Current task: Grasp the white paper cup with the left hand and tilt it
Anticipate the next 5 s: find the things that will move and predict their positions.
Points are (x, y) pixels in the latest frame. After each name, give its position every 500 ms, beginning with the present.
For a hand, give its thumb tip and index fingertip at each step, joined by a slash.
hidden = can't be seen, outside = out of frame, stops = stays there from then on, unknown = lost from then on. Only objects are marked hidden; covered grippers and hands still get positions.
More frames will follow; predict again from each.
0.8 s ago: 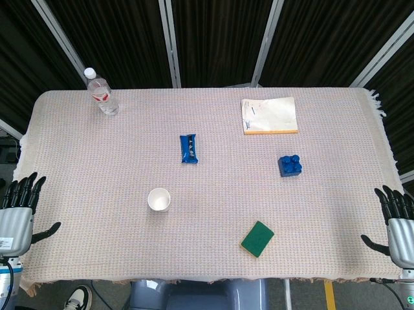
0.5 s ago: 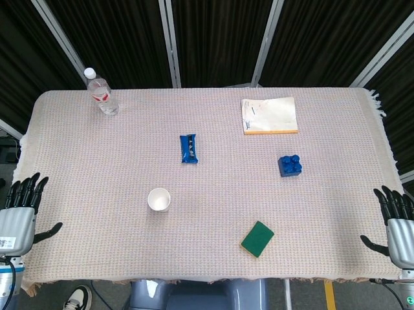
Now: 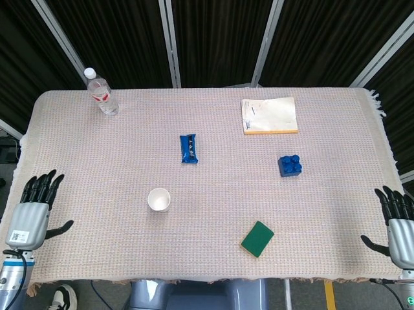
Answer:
white paper cup: (159, 200) (159, 200) (159, 200) (159, 200) (160, 201) (147, 198) (135, 194) (133, 193) (134, 195) (147, 196) (161, 195)
left robot hand: (72, 222)/(63, 175) (115, 214)/(121, 169) (140, 212)/(151, 174) (155, 213)/(165, 181) (159, 210)/(164, 188) (146, 208)/(150, 183) (133, 207)/(137, 173) (134, 205)/(141, 175) (138, 206)/(144, 182) (152, 205)/(154, 184) (167, 203)/(166, 183)
right robot hand: (362, 236)/(376, 190) (363, 236)/(378, 189) (366, 236)/(383, 188) (367, 236)/(385, 188) (367, 236)/(384, 188) (365, 236)/(382, 189) stops

